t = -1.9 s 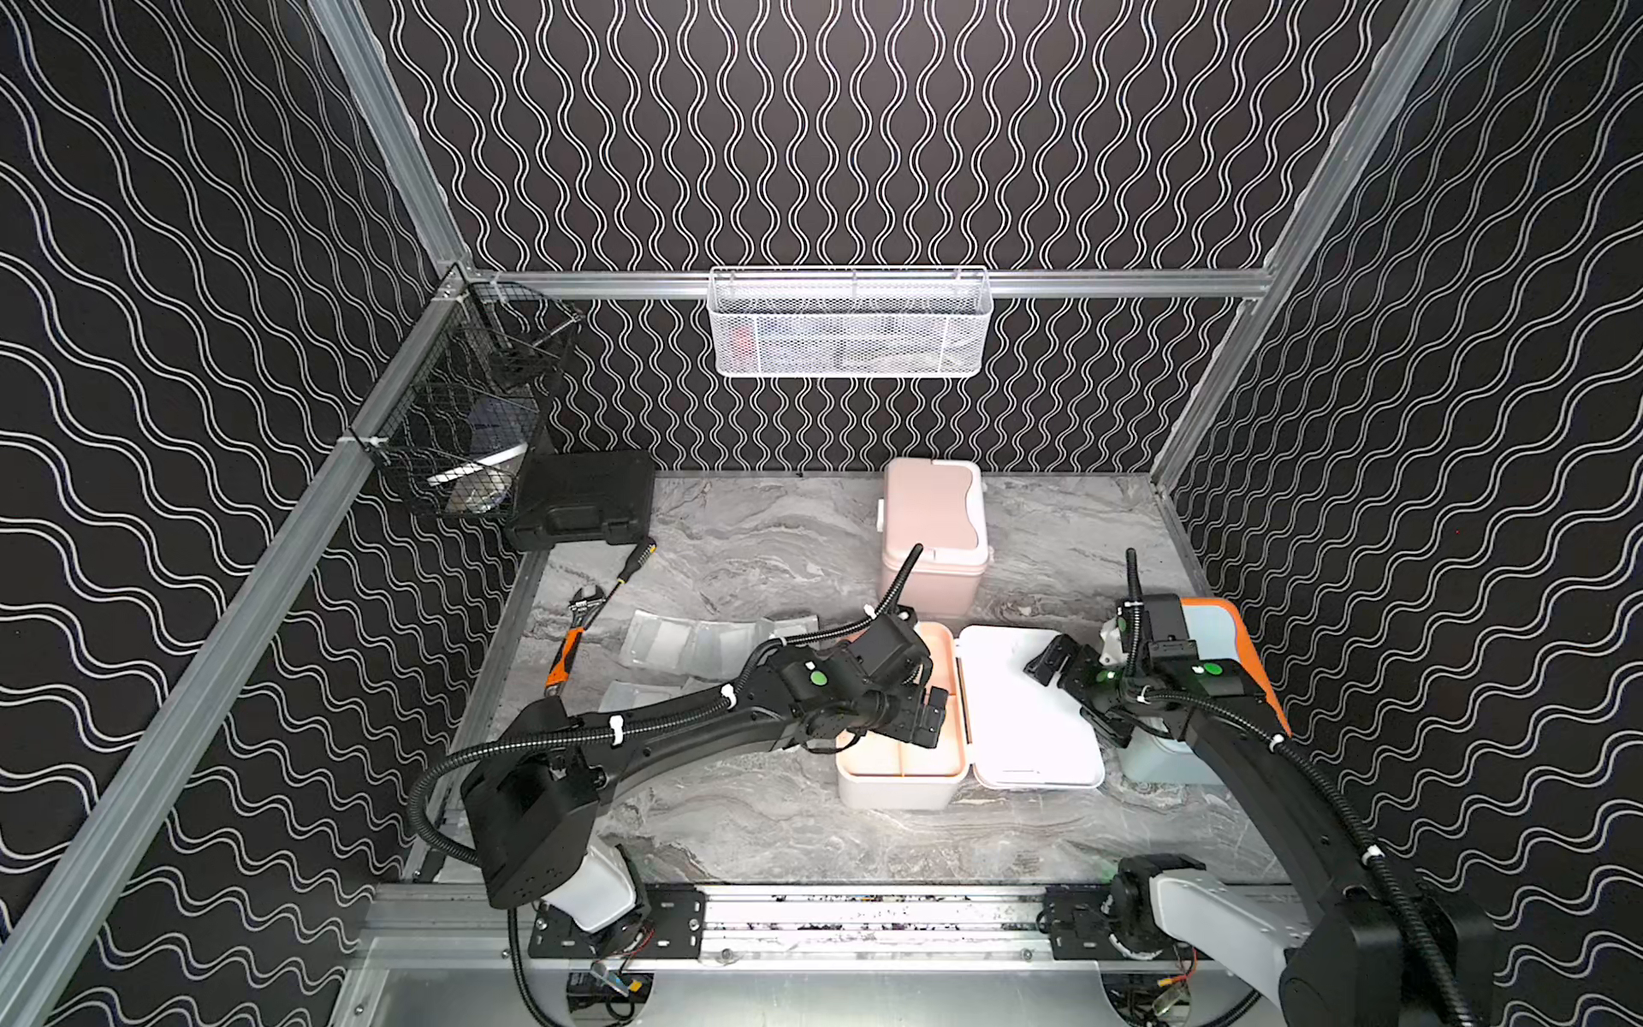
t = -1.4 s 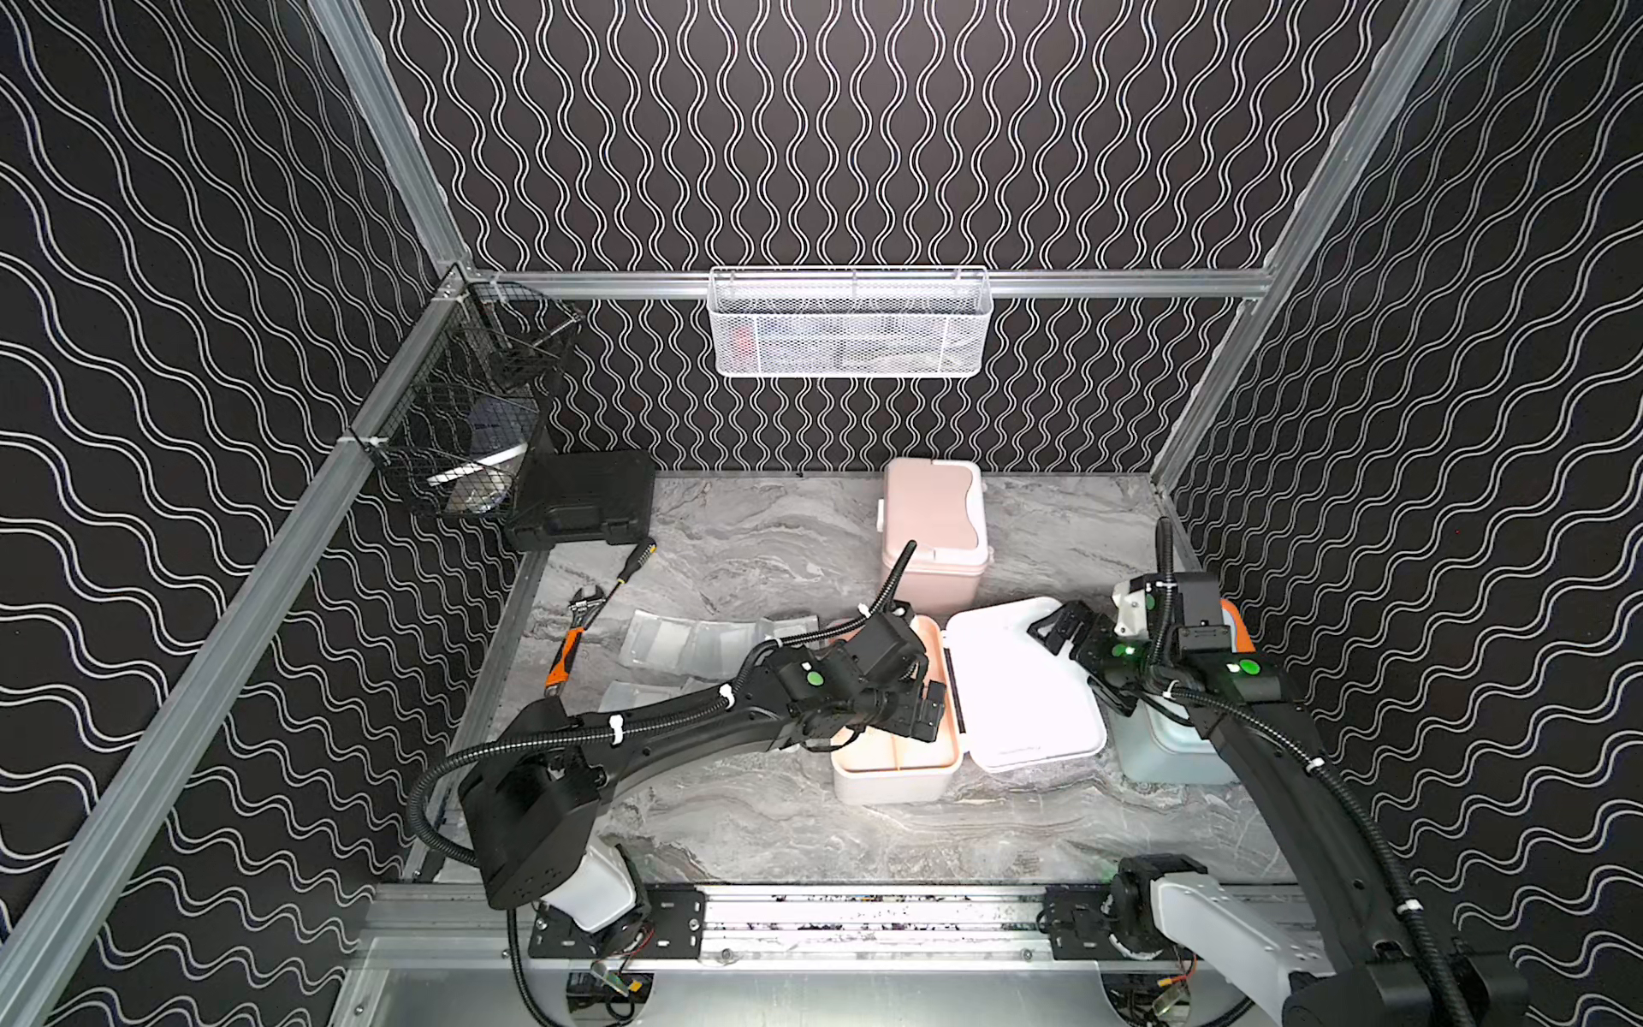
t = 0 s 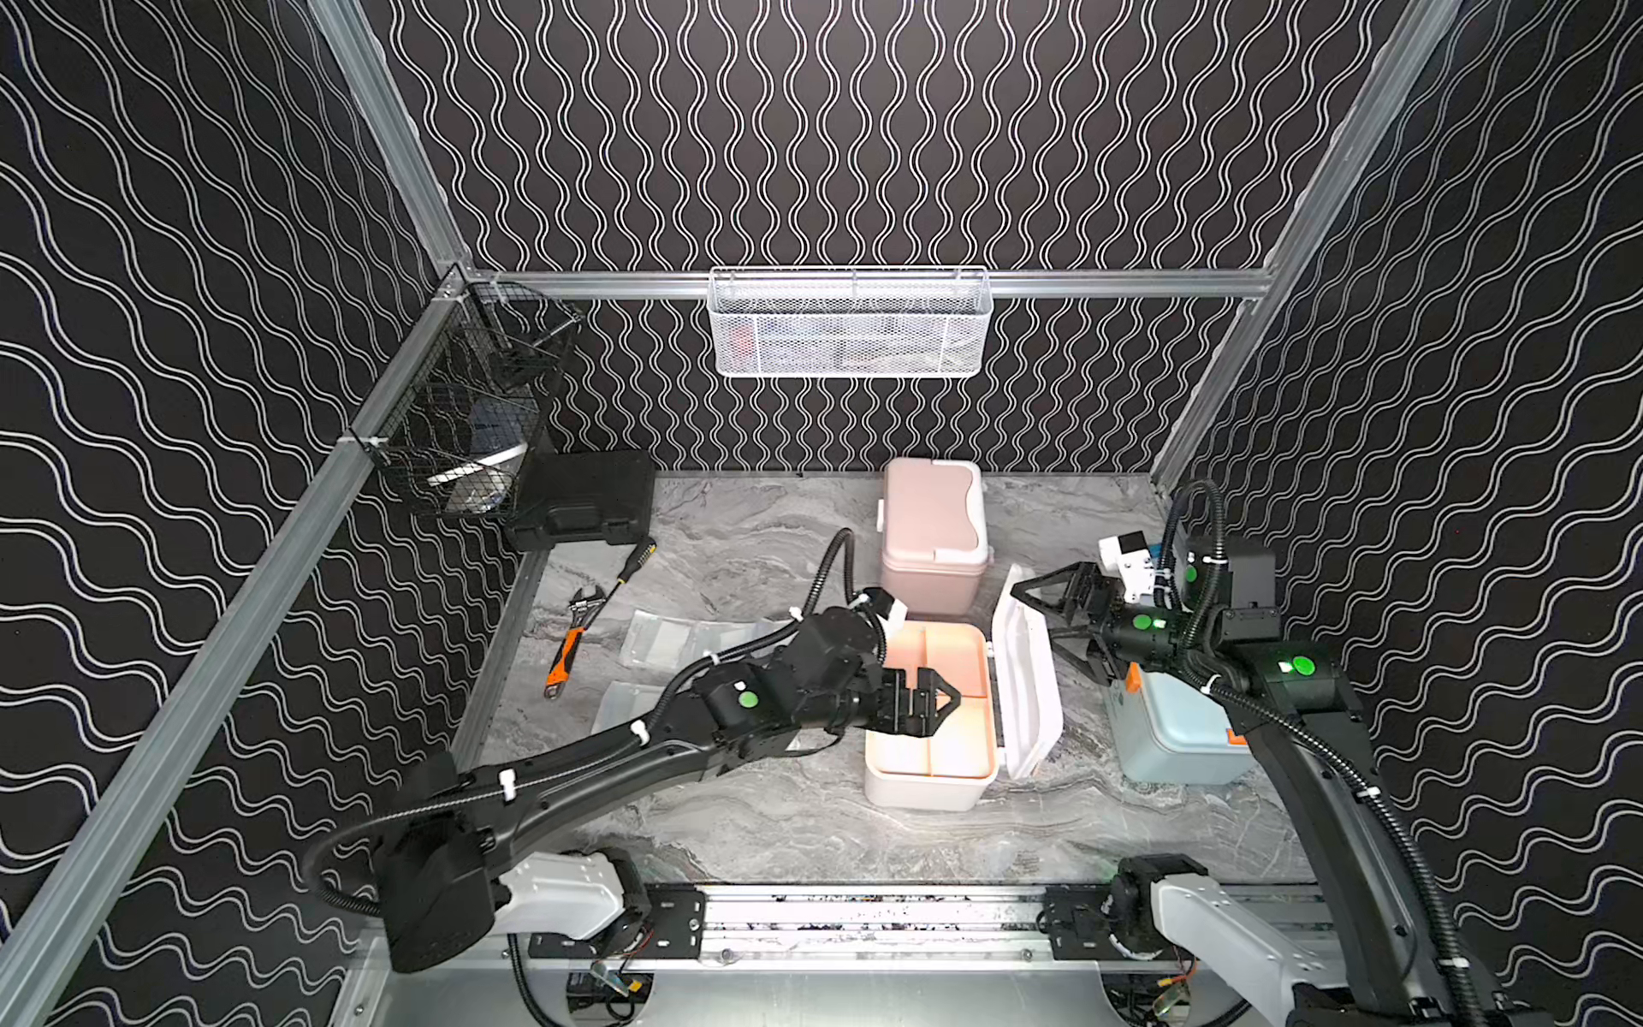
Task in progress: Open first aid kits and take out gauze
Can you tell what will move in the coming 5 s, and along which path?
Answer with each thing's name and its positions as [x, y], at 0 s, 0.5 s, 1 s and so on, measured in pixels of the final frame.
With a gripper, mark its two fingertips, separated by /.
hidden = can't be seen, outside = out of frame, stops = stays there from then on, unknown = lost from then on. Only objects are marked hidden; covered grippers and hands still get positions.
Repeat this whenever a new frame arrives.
white first aid box with peach latch: [955, 703] [942, 705] [931, 707] [929, 711] [925, 709] stops
robot's left gripper: [896, 689]/[957, 697] [812, 681]/[863, 682] [794, 687]/[841, 686] [795, 701]/[844, 698] [797, 705]/[846, 701] [799, 712]/[846, 704] [811, 712]/[853, 699] [824, 714]/[860, 696] [833, 703]/[865, 684] [841, 705]/[876, 687] [829, 713]/[865, 694]
robot's right gripper: [1014, 590]/[1040, 635] [949, 616]/[984, 646] [903, 647]/[949, 668] [931, 675]/[991, 687] [936, 705]/[989, 711] [928, 665]/[992, 666] [913, 682]/[939, 680] [891, 701]/[902, 700] stops

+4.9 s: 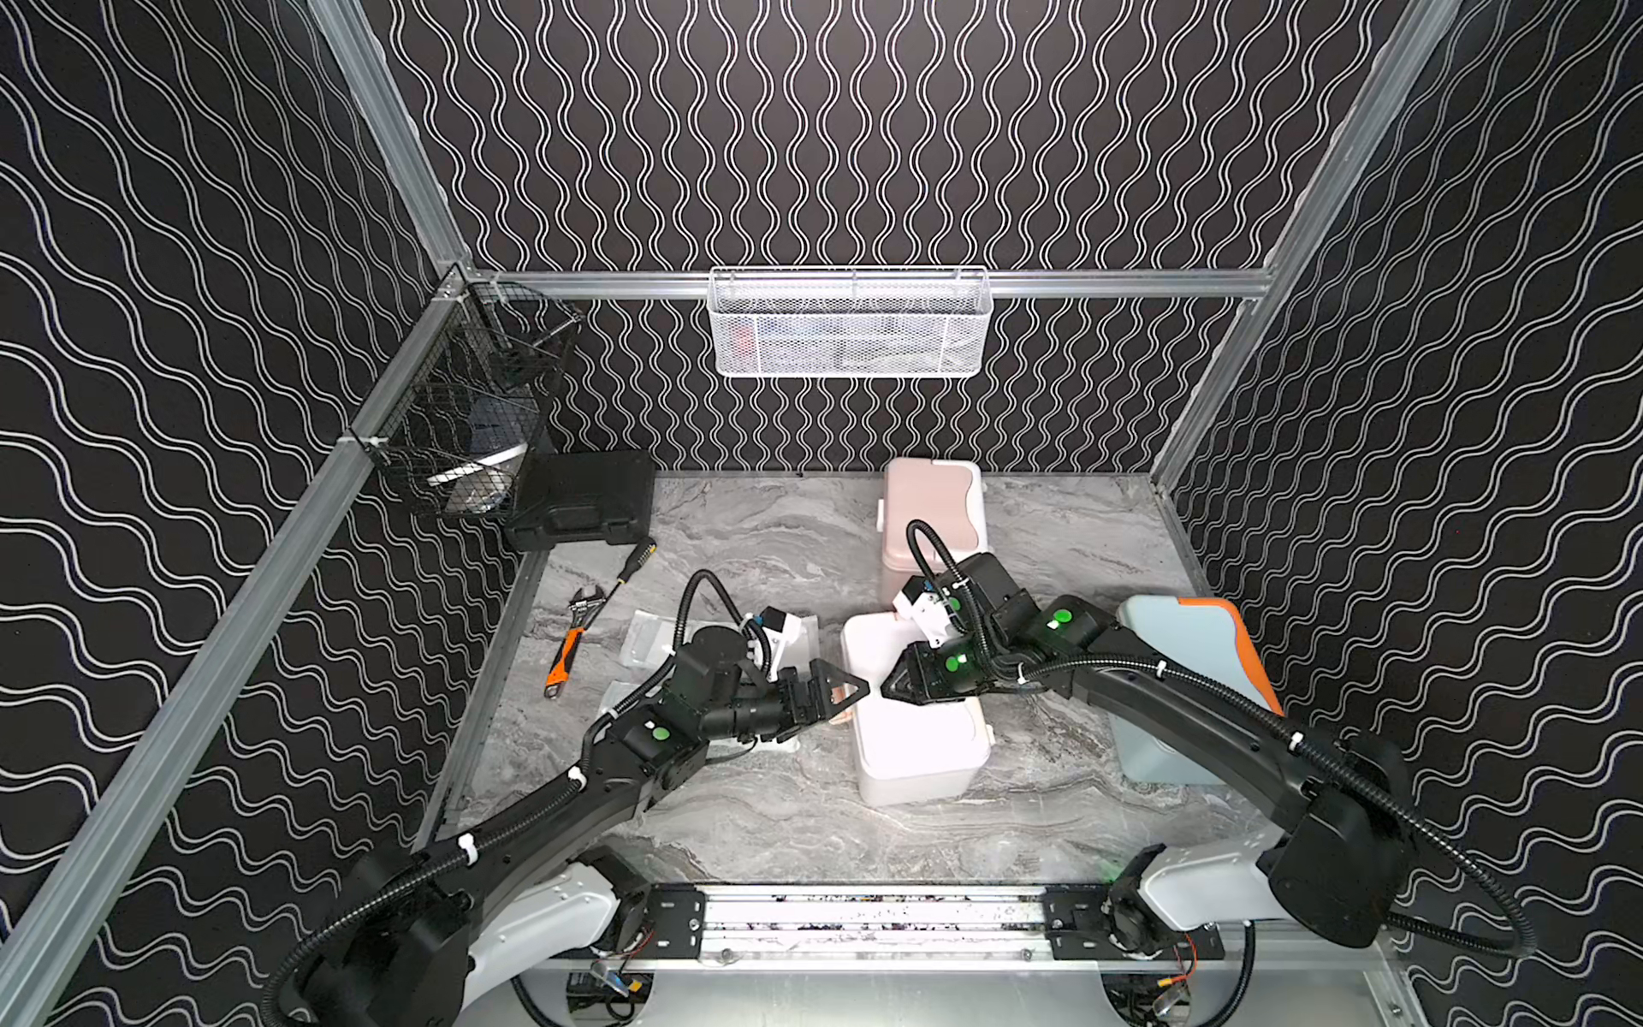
robot's right gripper: [886, 694]/[901, 693] [886, 693]/[903, 692] [885, 693]/[902, 692] [884, 693]/[902, 692] [884, 693]/[902, 692] [888, 695]/[905, 694] [891, 697]/[908, 696] [891, 697]/[907, 696] [890, 697]/[907, 696] [889, 695]/[907, 694] [929, 676]/[973, 677]

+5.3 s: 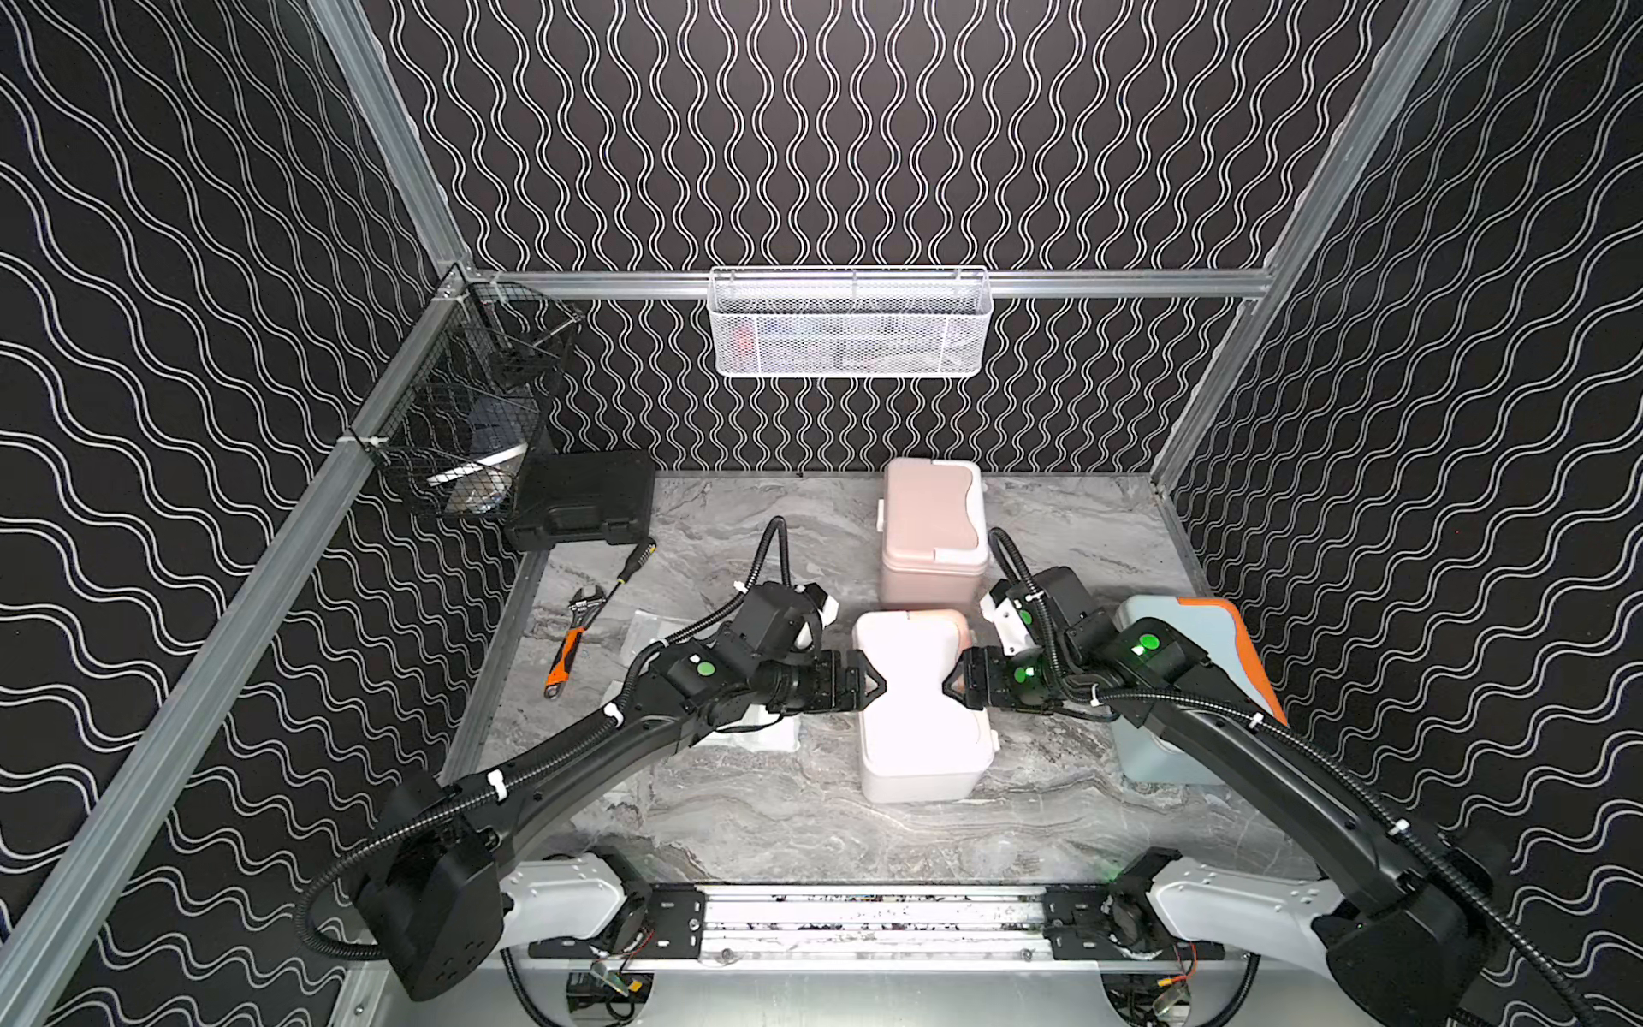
white first aid box with peach latch: [922, 706] [922, 706] [920, 678] [942, 640] [941, 646] [926, 639] [922, 636] [915, 649] [904, 665] stops
robot's left gripper: [836, 691]/[886, 687] [852, 696]/[901, 691] [852, 680]/[904, 671] [881, 634]/[931, 622] [892, 628]/[943, 618] [863, 641]/[916, 627] [869, 630]/[923, 618] [859, 618]/[915, 612] [840, 639]/[897, 637] [805, 643]/[863, 646] [704, 668]/[770, 659]
robot's right gripper: [944, 689]/[988, 693] [940, 700]/[981, 705] [931, 663]/[969, 671] [951, 617]/[988, 629] [960, 618]/[996, 630] [928, 618]/[965, 626] [923, 618]/[979, 628] [928, 600]/[988, 610] [939, 609]/[997, 615] [968, 646]/[1028, 652] [1022, 661]/[1092, 670]

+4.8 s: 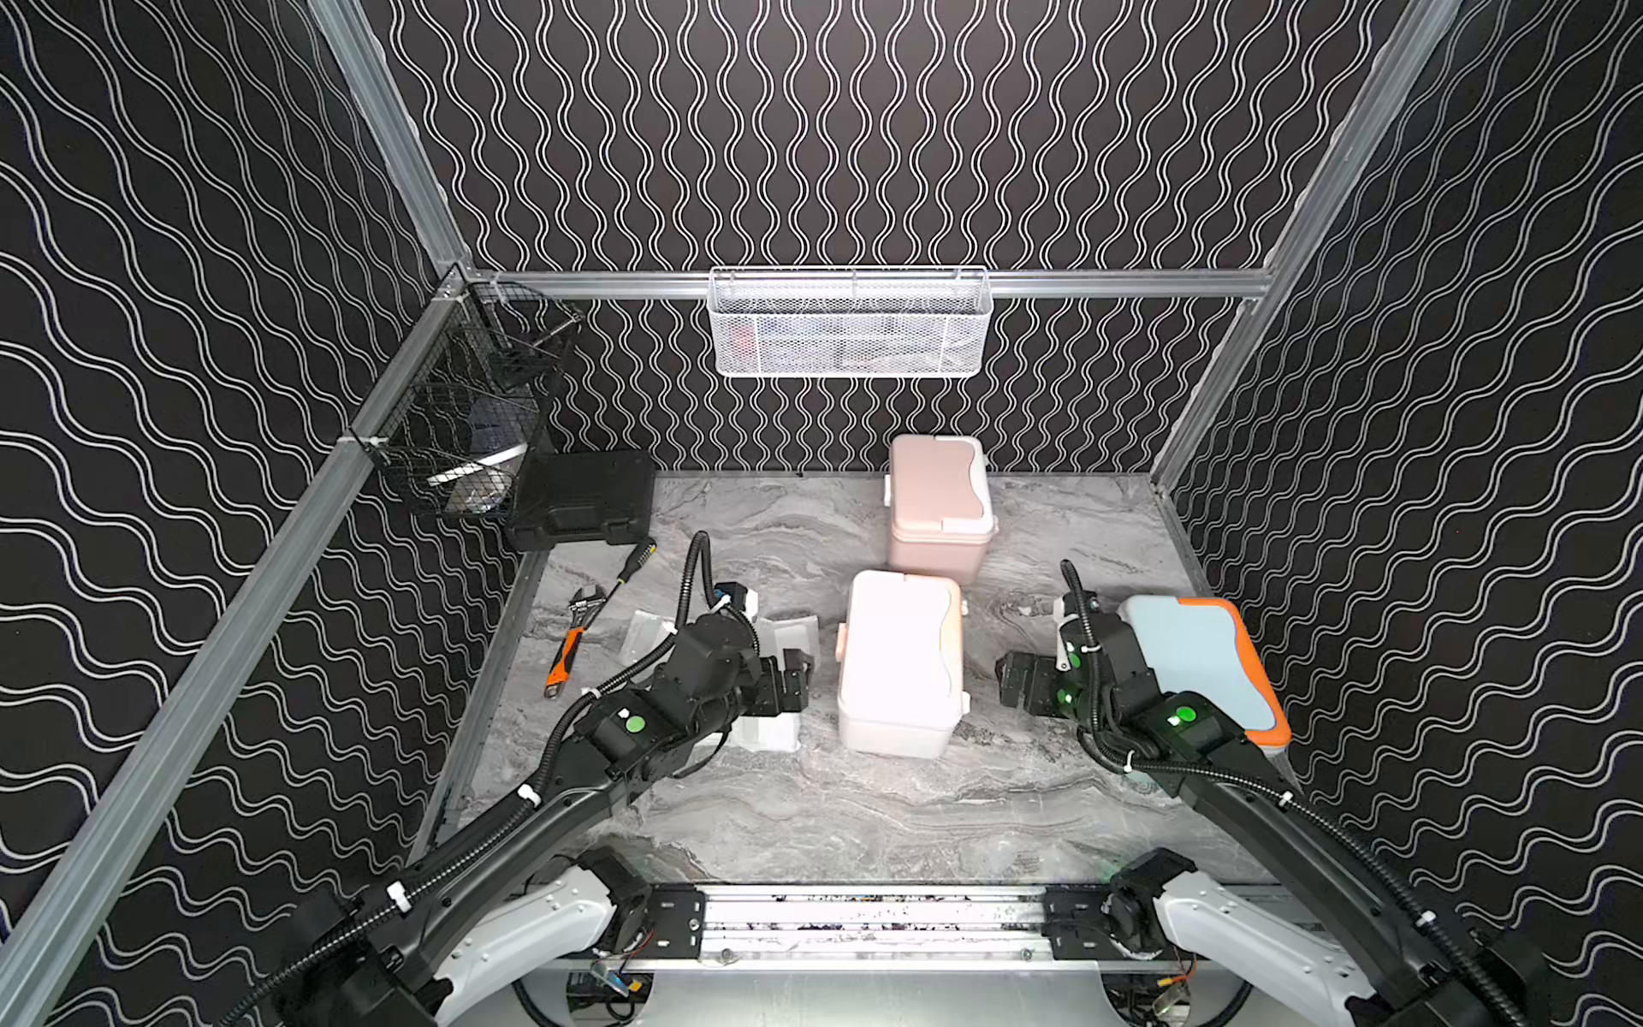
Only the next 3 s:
light blue box with orange trim: [1191, 691] [1212, 686] [1224, 683] [1236, 680] stops
robot's left gripper: [746, 663]/[811, 662] [659, 655]/[726, 645] [622, 644]/[683, 628] [622, 637]/[677, 624] [619, 626]/[677, 617] [652, 608]/[712, 609] [657, 612]/[718, 615]
robot's right gripper: [1000, 666]/[1066, 675] [1053, 645]/[1120, 663] [1053, 630]/[1117, 647] [1059, 603]/[1123, 619] [1078, 622]/[1141, 644] [1051, 599]/[1111, 611] [1053, 610]/[1113, 623]

